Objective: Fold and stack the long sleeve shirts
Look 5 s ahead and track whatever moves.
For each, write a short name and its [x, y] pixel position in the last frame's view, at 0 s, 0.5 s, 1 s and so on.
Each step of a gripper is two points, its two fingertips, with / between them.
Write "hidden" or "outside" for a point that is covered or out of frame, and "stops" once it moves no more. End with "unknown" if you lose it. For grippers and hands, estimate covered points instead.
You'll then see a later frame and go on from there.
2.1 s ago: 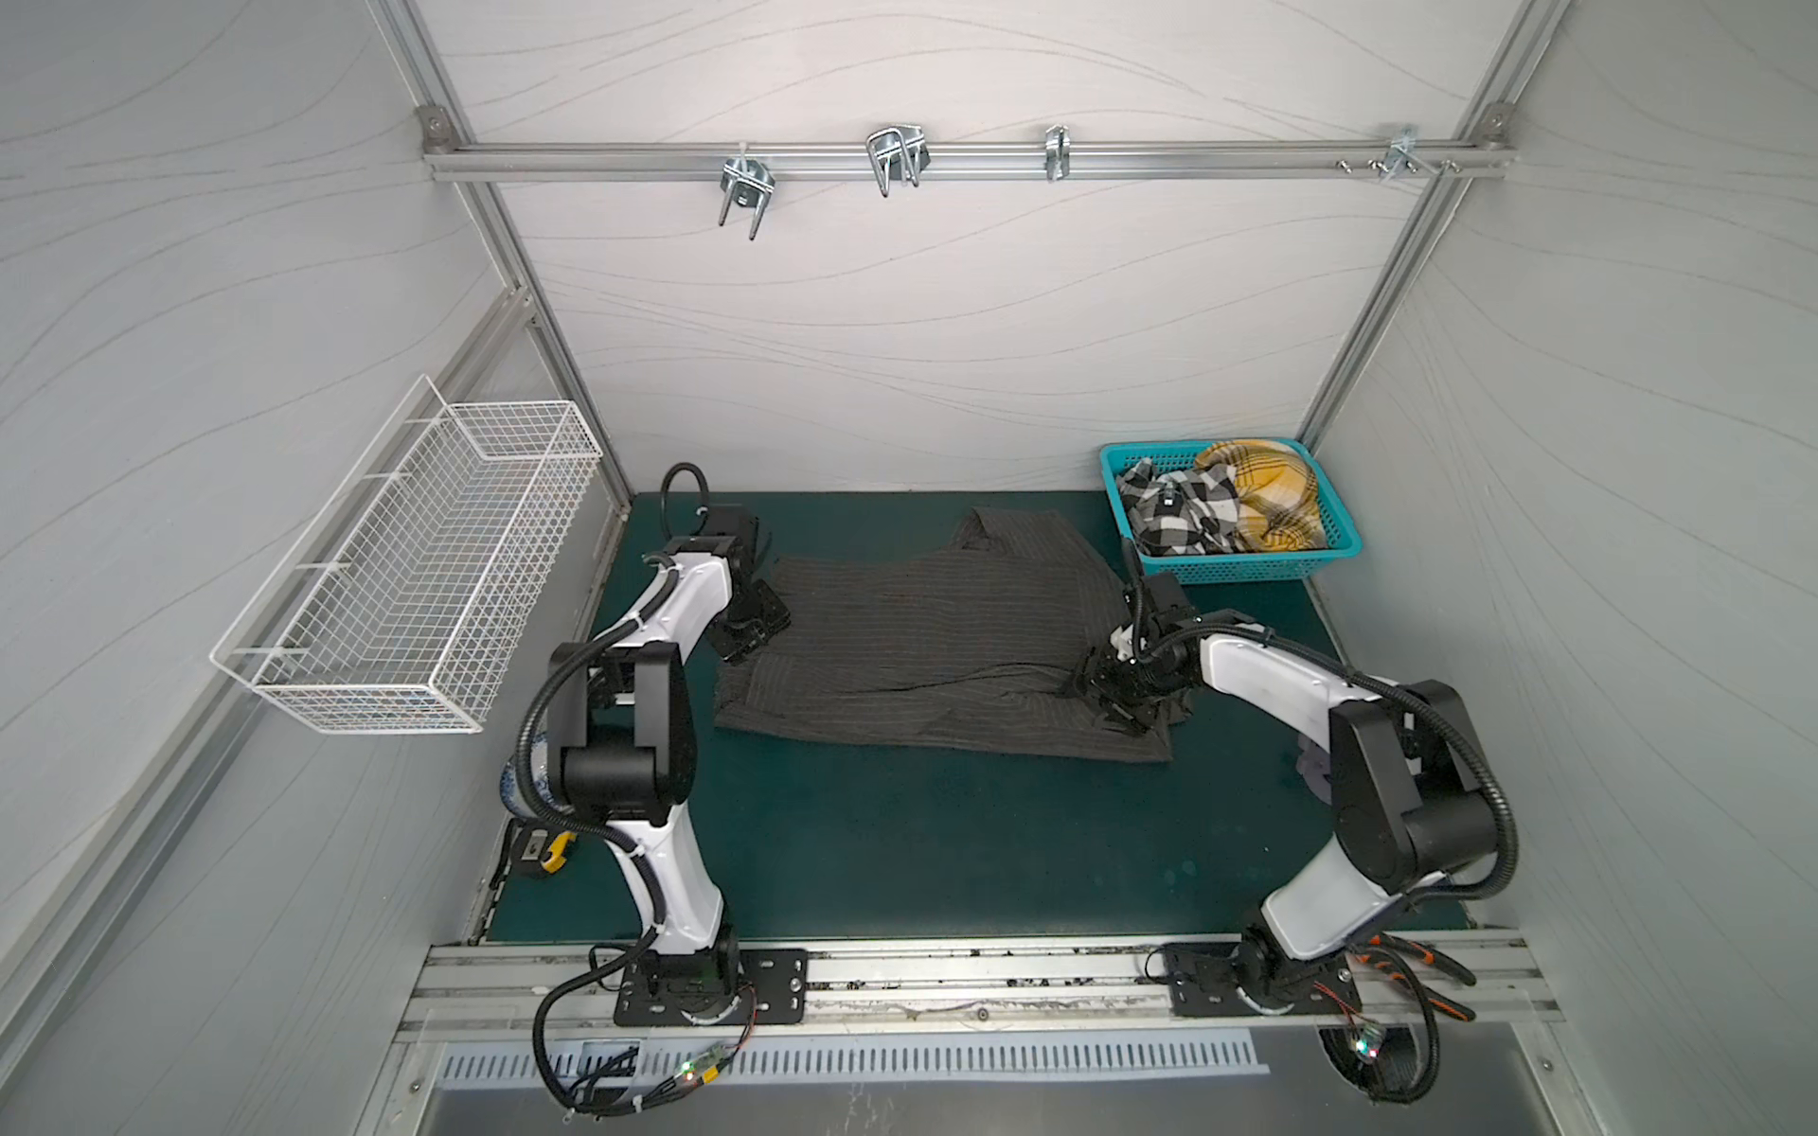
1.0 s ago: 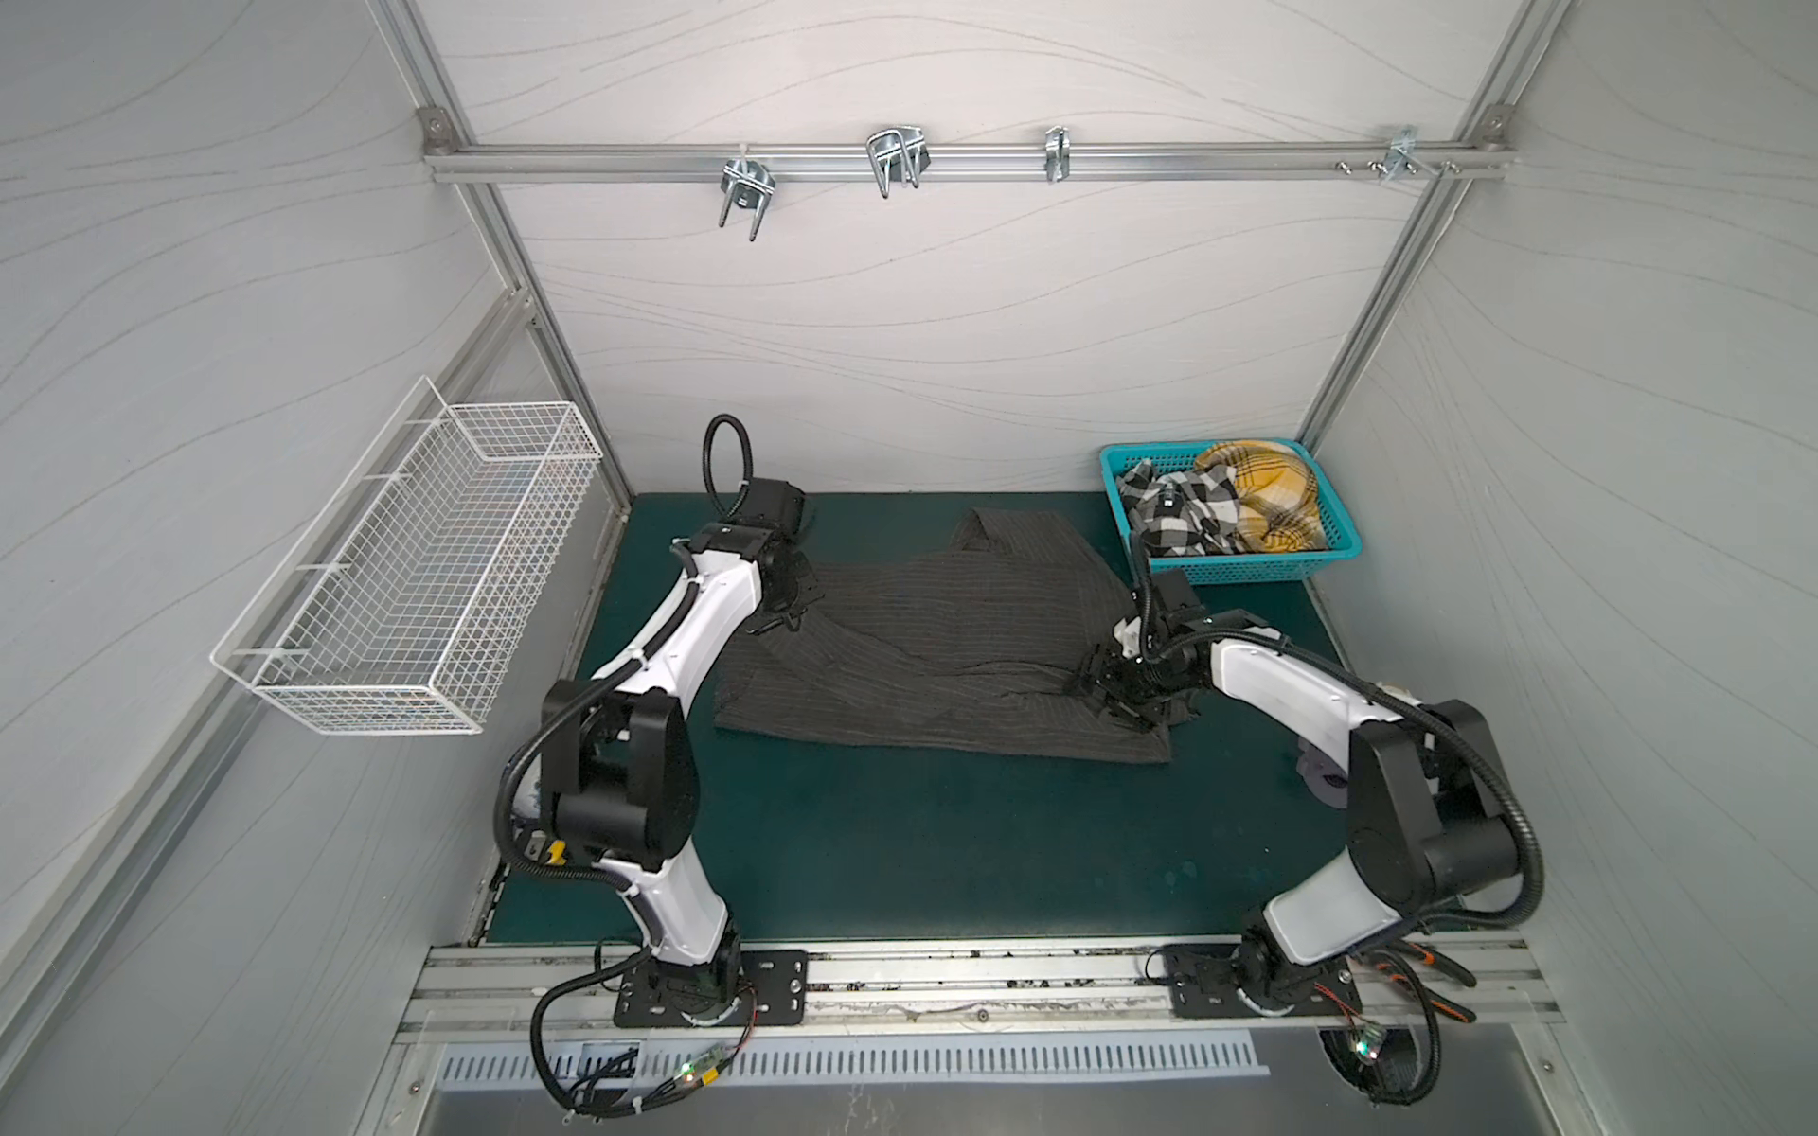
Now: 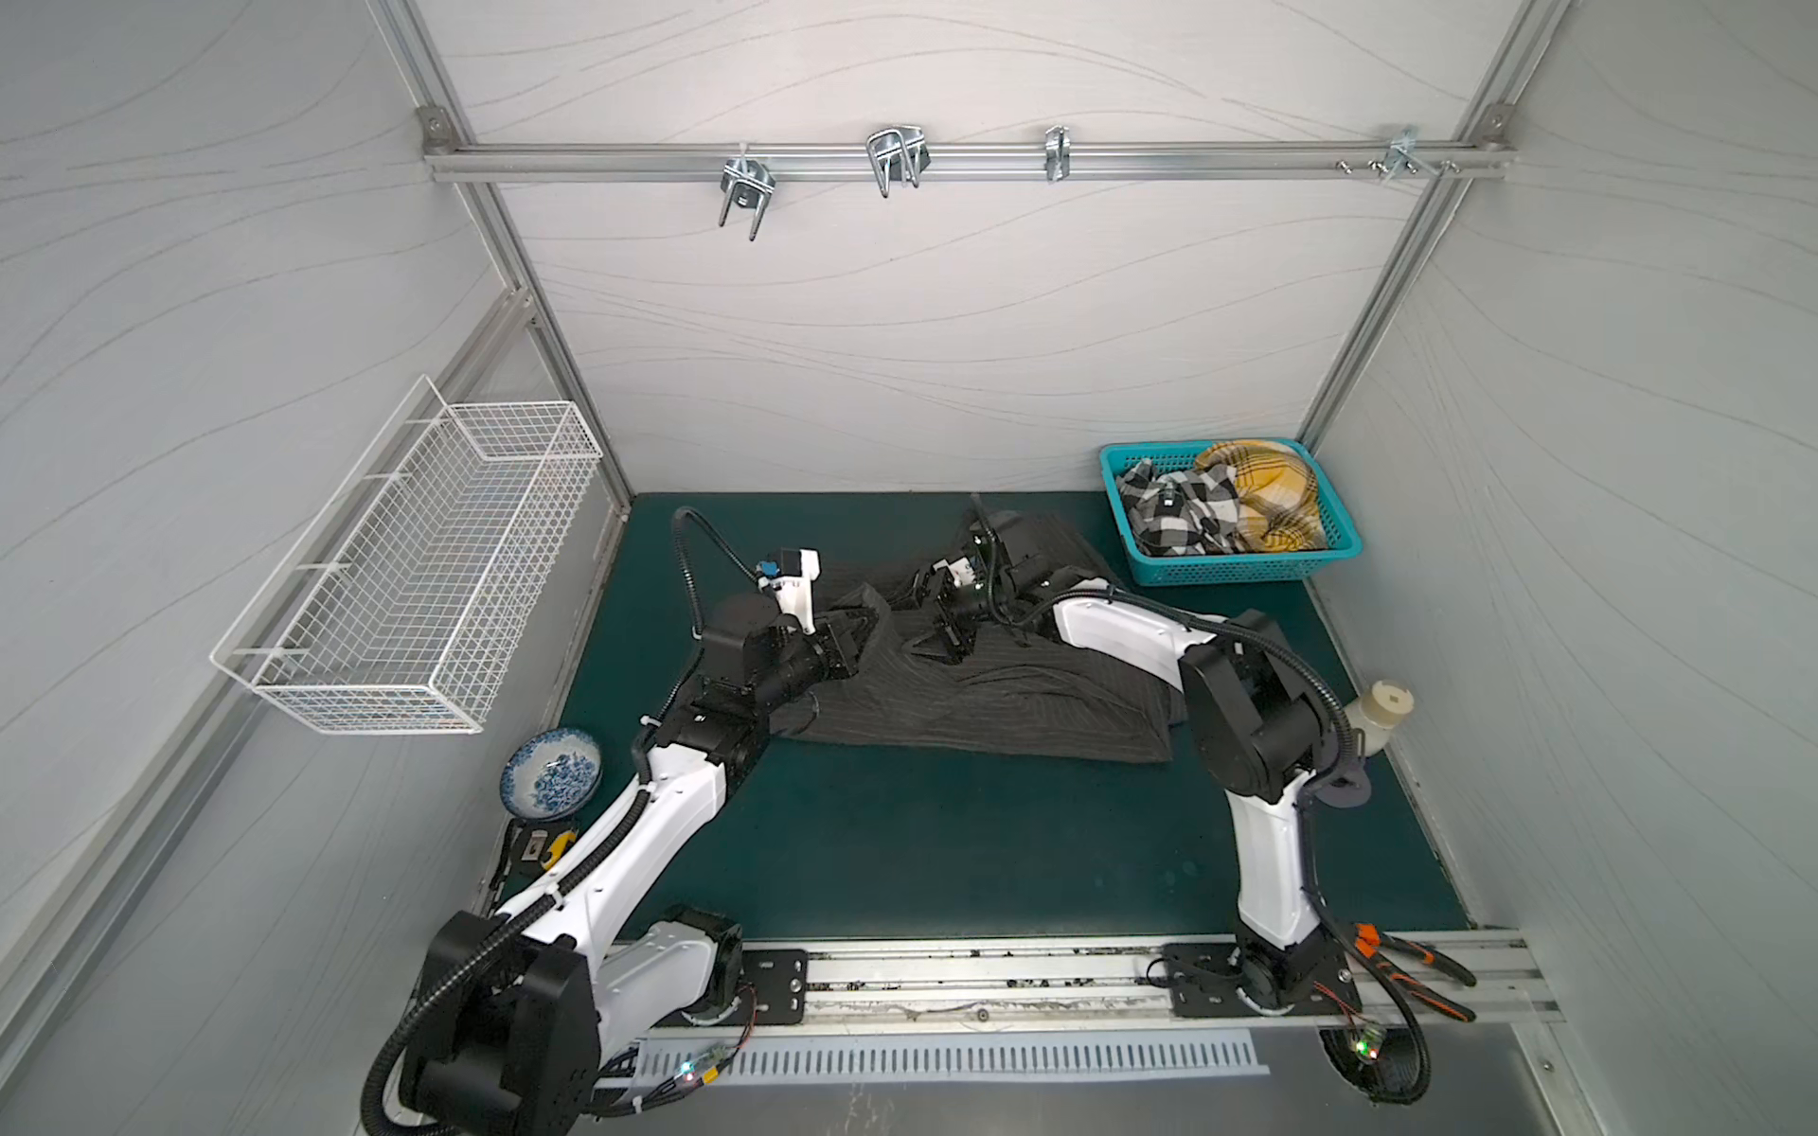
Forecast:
left gripper: [861, 611]/[869, 622] [861, 611]/[866, 622] [846, 625]/[855, 636] [857, 623]/[865, 635] [865, 625]/[873, 637] [846, 654]/[850, 679] [843, 670]/[836, 708] [846, 682]/[831, 721] [844, 667]/[831, 700] [829, 594]/[835, 607] [829, 573]/[840, 584]
right gripper: [906, 594]/[920, 645] [889, 605]/[909, 625] [892, 639]/[915, 656] [885, 627]/[904, 647] [878, 619]/[895, 642] [875, 653]/[893, 678] [872, 668]/[889, 696] [871, 674]/[888, 704] [890, 668]/[906, 694] [1022, 653]/[1036, 695] [1084, 648]/[1096, 705]

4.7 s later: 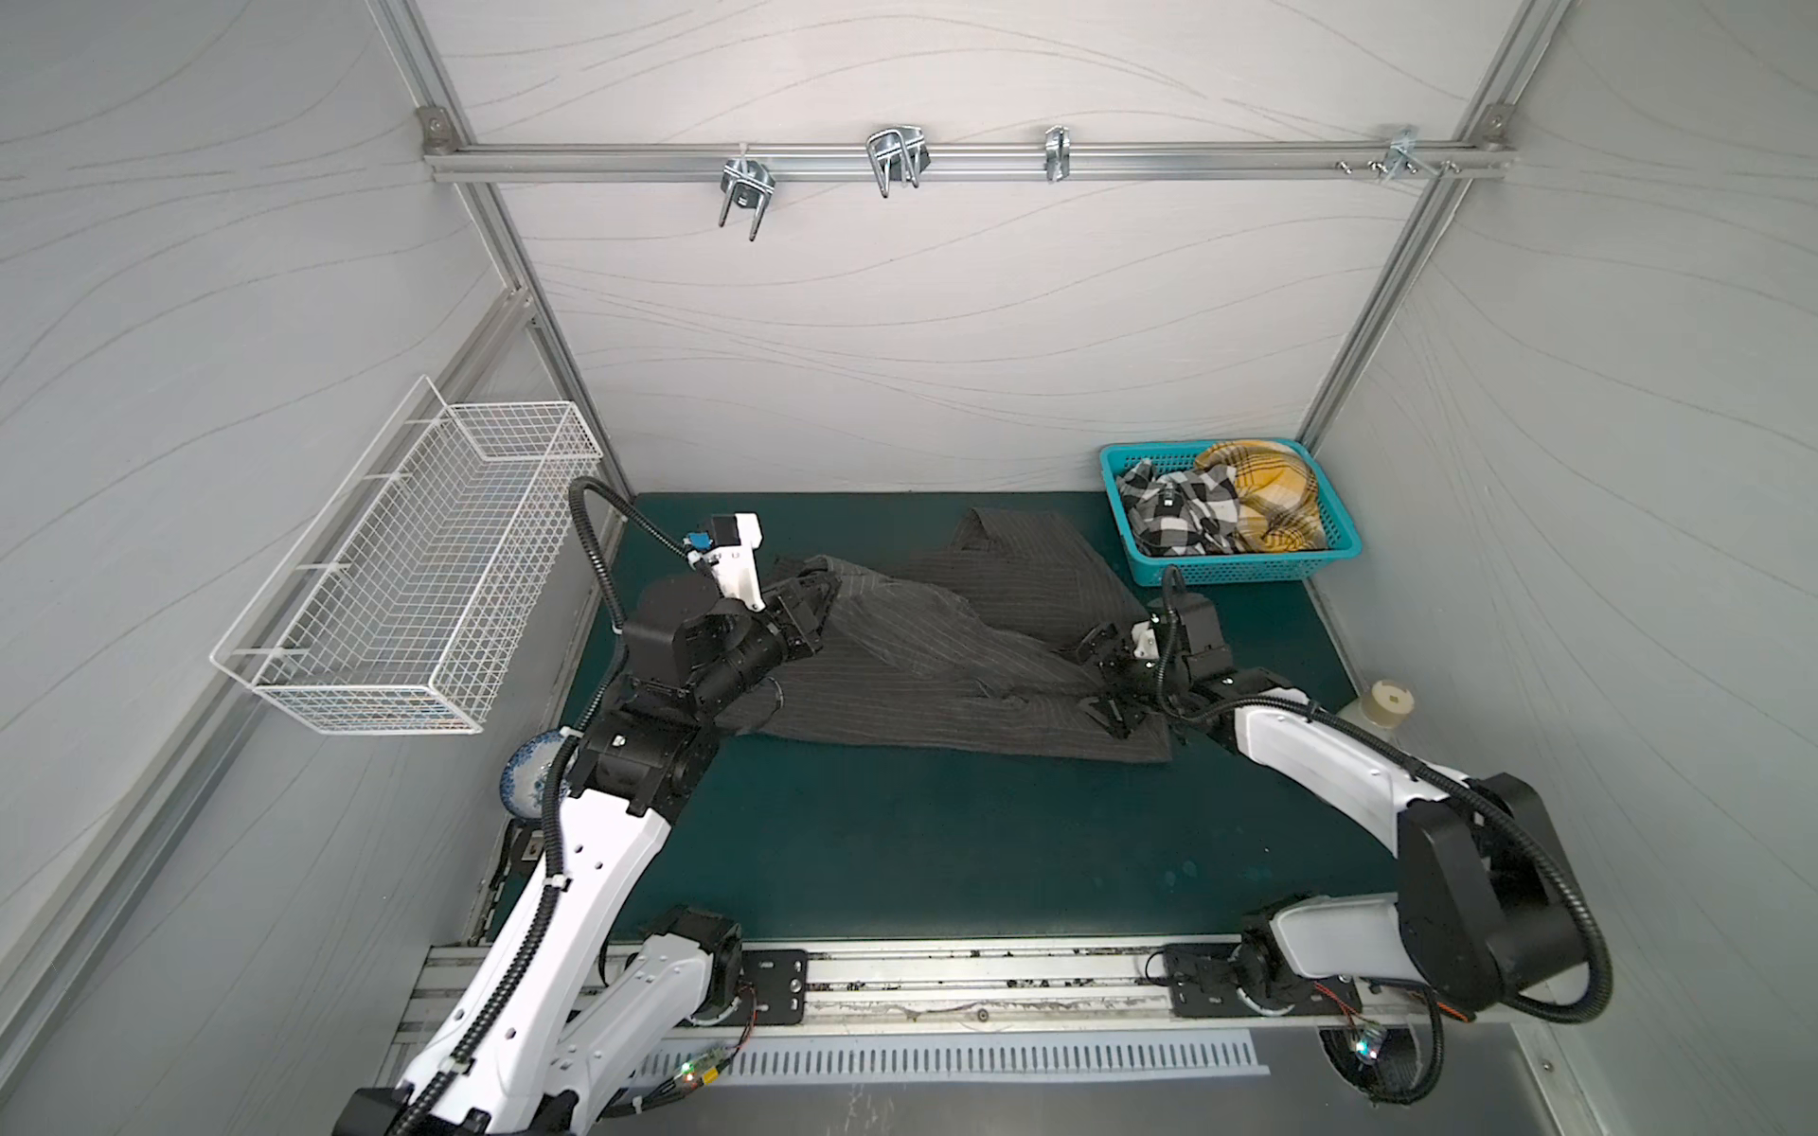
left gripper: [824, 571]/[835, 582] [832, 574]/[844, 585] [838, 588]/[846, 599] [812, 588]/[821, 599] [770, 582]/[778, 596] [751, 663]/[740, 698] [774, 649]/[794, 646] [793, 644]/[823, 630] stops
right gripper: [1082, 653]/[1096, 710] [1085, 645]/[1096, 701] [1099, 665]/[1114, 693] [1105, 662]/[1119, 690] [1105, 667]/[1122, 696] [1091, 722]/[1108, 743] stops

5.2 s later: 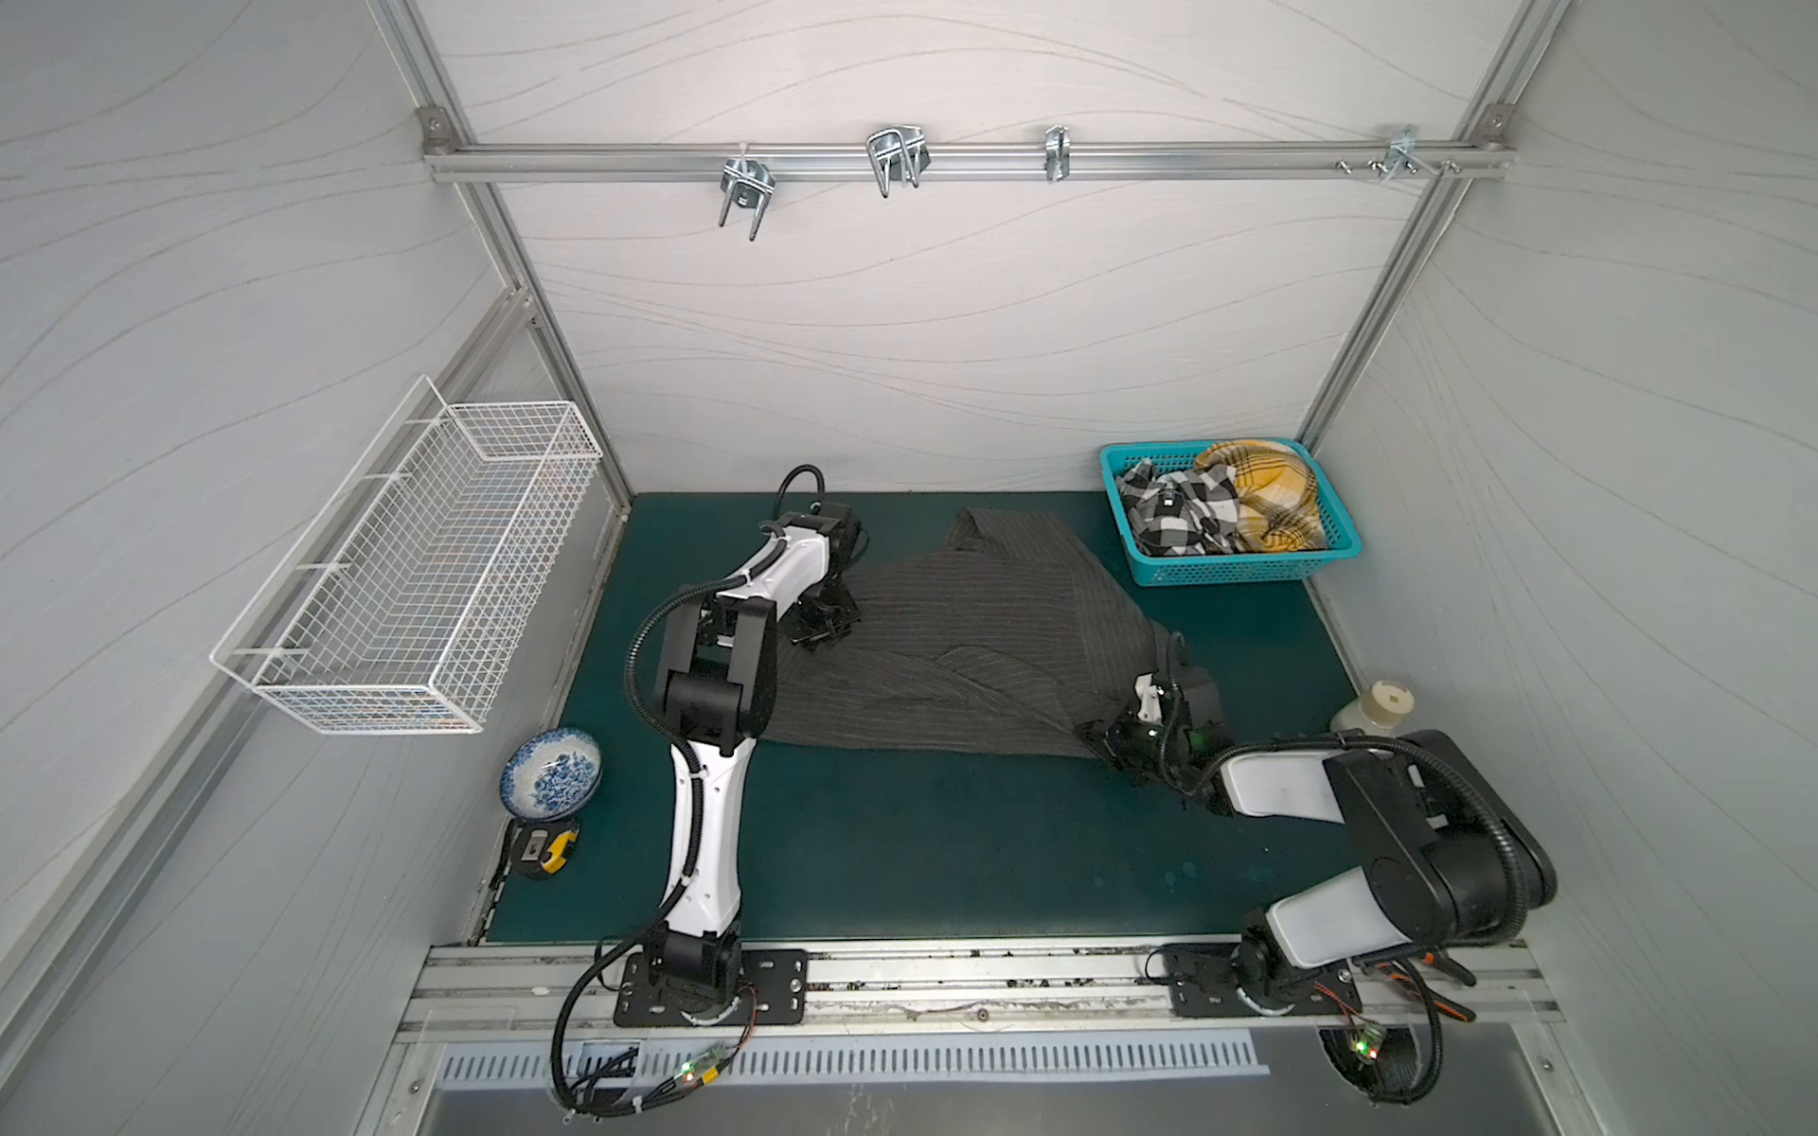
left gripper: [804, 650]/[832, 639] [812, 639]/[841, 630] [831, 649]/[860, 641] [900, 673]/[932, 667] [896, 663]/[928, 657] [892, 658]/[923, 651] [886, 656]/[918, 648] [861, 730]/[846, 758] [849, 673]/[875, 653] [858, 680]/[891, 674] [851, 665]/[883, 659]

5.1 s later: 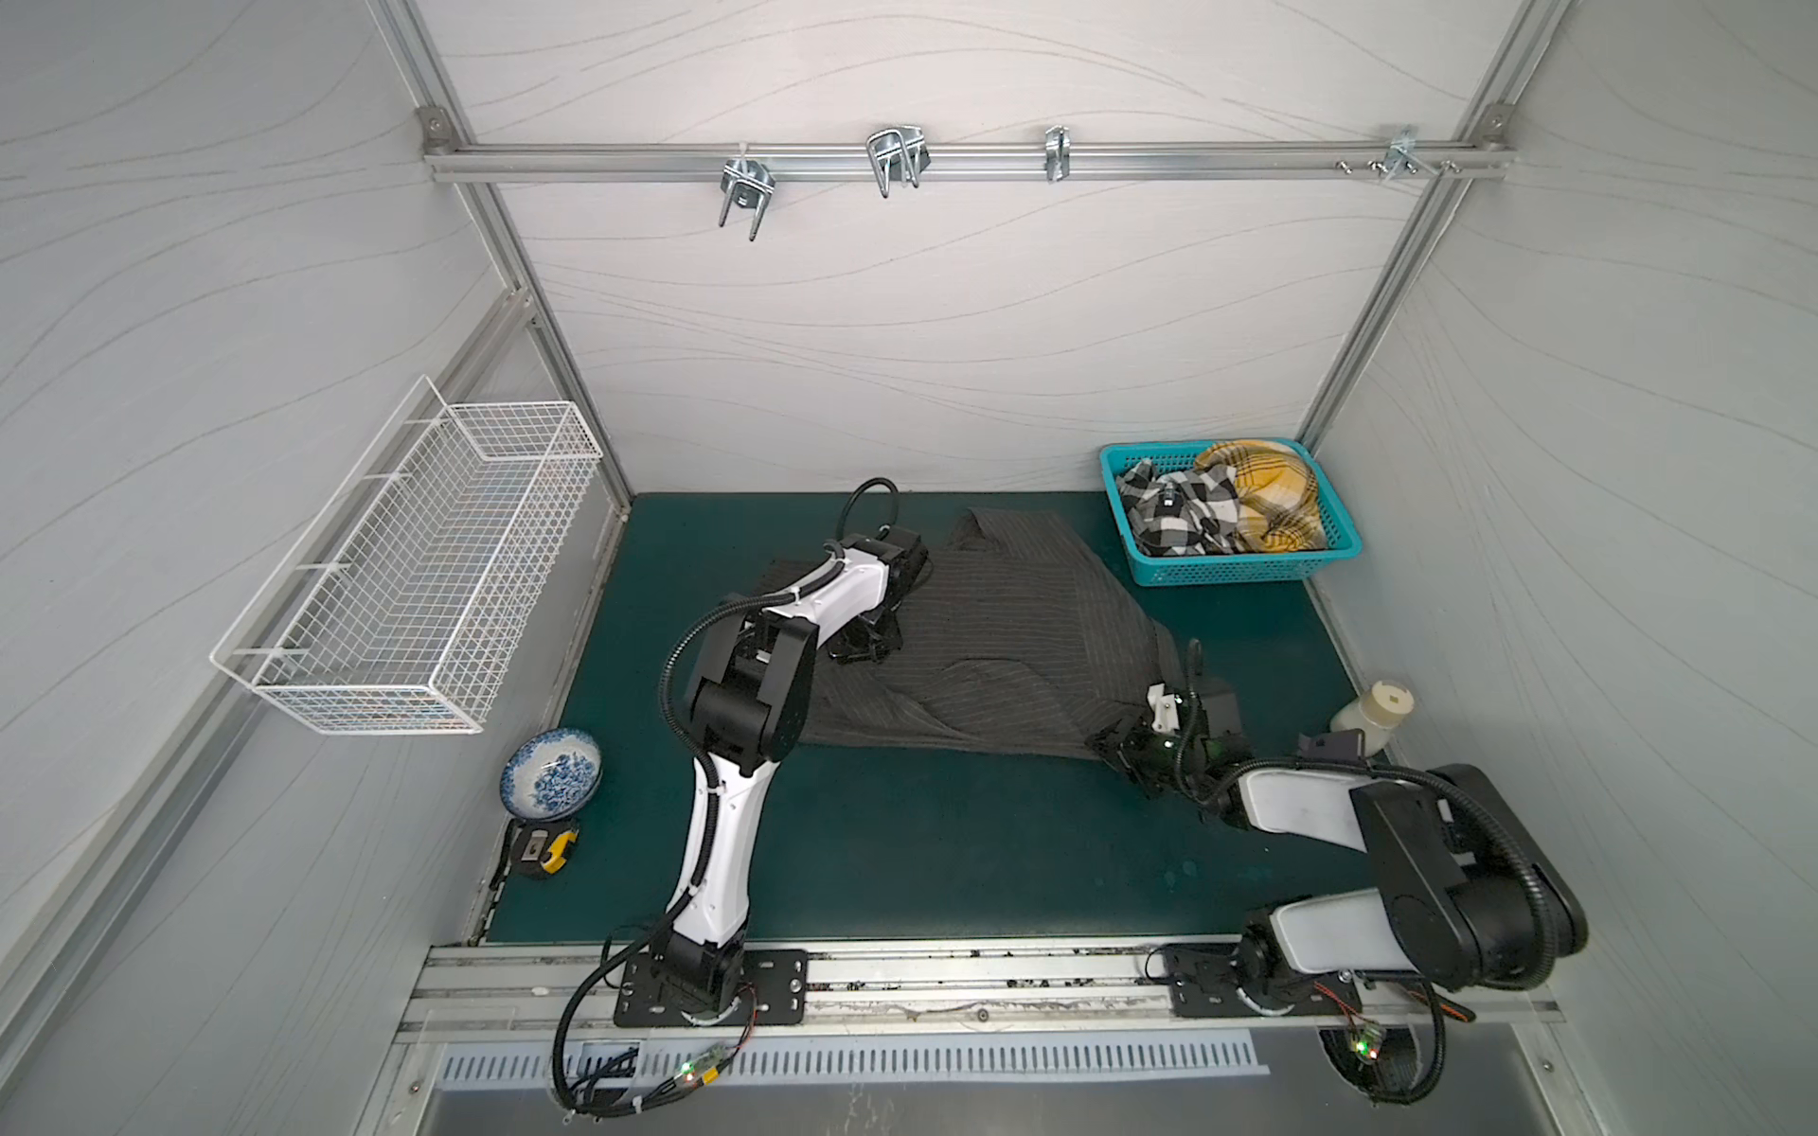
left gripper: [849, 662]/[881, 656] [844, 645]/[875, 639] [808, 687]/[823, 675] [773, 702]/[792, 687] [738, 707]/[767, 690] [741, 738]/[770, 719] [741, 690]/[776, 673] [725, 617]/[757, 604] [724, 611]/[751, 600] [724, 613]/[745, 604] [717, 613]/[735, 605]
right gripper: [1096, 741]/[1114, 761] [1099, 736]/[1116, 755] [1086, 733]/[1103, 751] [1091, 718]/[1111, 738] [1102, 699]/[1128, 721] [1111, 744]/[1139, 758] [1108, 687]/[1142, 710] [1105, 602]/[1135, 627] [1098, 585]/[1127, 611] [1090, 571]/[1118, 599] [1068, 548]/[1096, 567]

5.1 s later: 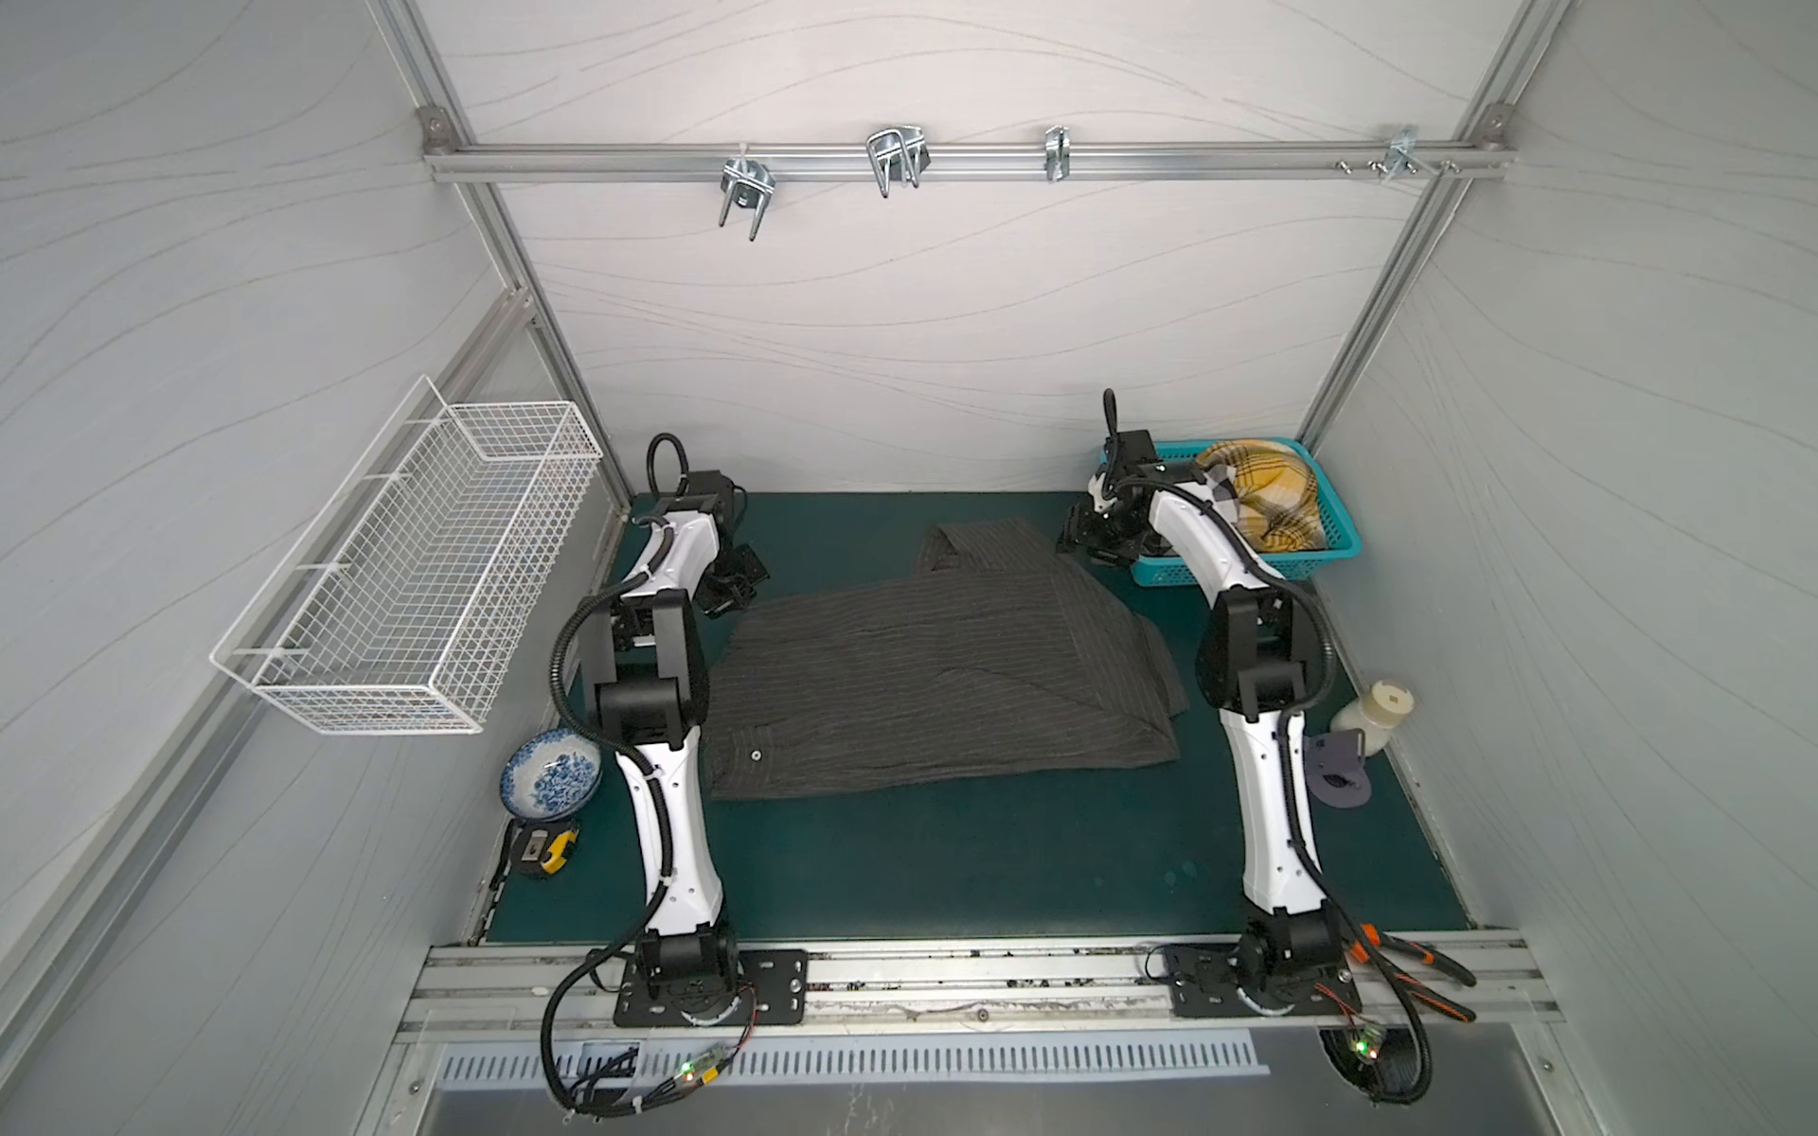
dark grey striped shirt: [952, 670] [952, 670] [952, 670] [949, 668] [949, 691] [949, 699] [949, 699] [949, 699] [957, 730] stops
left gripper: [716, 613]/[733, 605] [720, 610]/[734, 604] [724, 624]/[741, 616] [724, 598]/[739, 590] [716, 660]/[731, 649] [722, 680]/[739, 667] [732, 681]/[753, 667] [736, 704]/[761, 687] [716, 716]/[744, 701] [824, 591]/[858, 579] [833, 605]/[861, 594]
right gripper: [1062, 542]/[1091, 559] [1054, 562]/[1076, 570] [1057, 560]/[1074, 565] [1078, 544]/[1092, 552] [1103, 611]/[1117, 623] [1100, 647]/[1118, 659] [1087, 637]/[1111, 651] [1071, 665]/[1099, 676] [1074, 719]/[1102, 730] [1071, 665]/[1102, 679] [1078, 682]/[1109, 697]

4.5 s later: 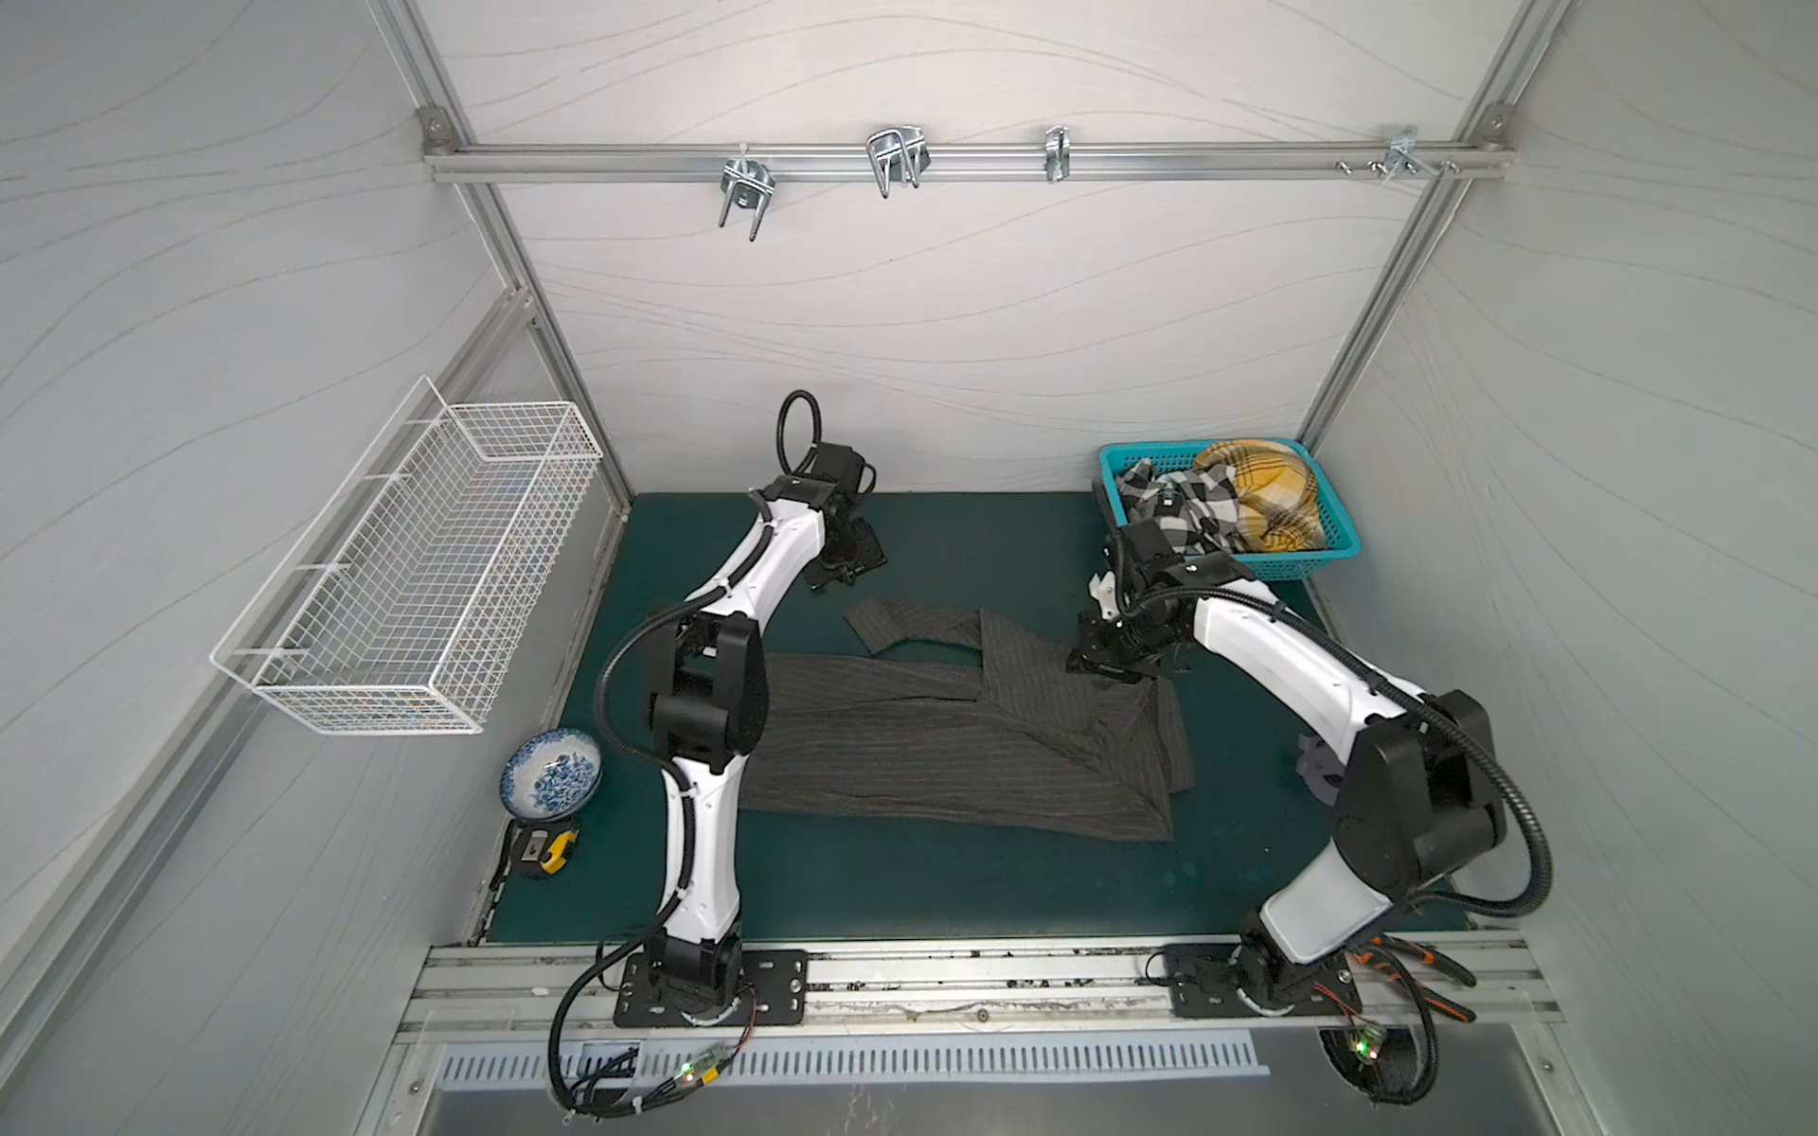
left gripper: [824, 591]/[858, 579] [833, 605]/[861, 594] [847, 588]/[869, 575] [850, 600]/[864, 596] [847, 640]/[852, 650] [859, 672]/[862, 688] [877, 695]/[879, 713] [884, 702]/[886, 723] [846, 709]/[840, 746] [829, 710]/[819, 748] [840, 641]/[835, 663]
right gripper: [1071, 665]/[1102, 679] [1078, 682]/[1109, 697] [1086, 681]/[1117, 695] [1080, 681]/[1112, 697] [1068, 693]/[1102, 709] [984, 665]/[1009, 687] [923, 663]/[945, 692] [906, 687]/[929, 709] [906, 682]/[929, 699] [903, 680]/[926, 694] [920, 667]/[943, 686]

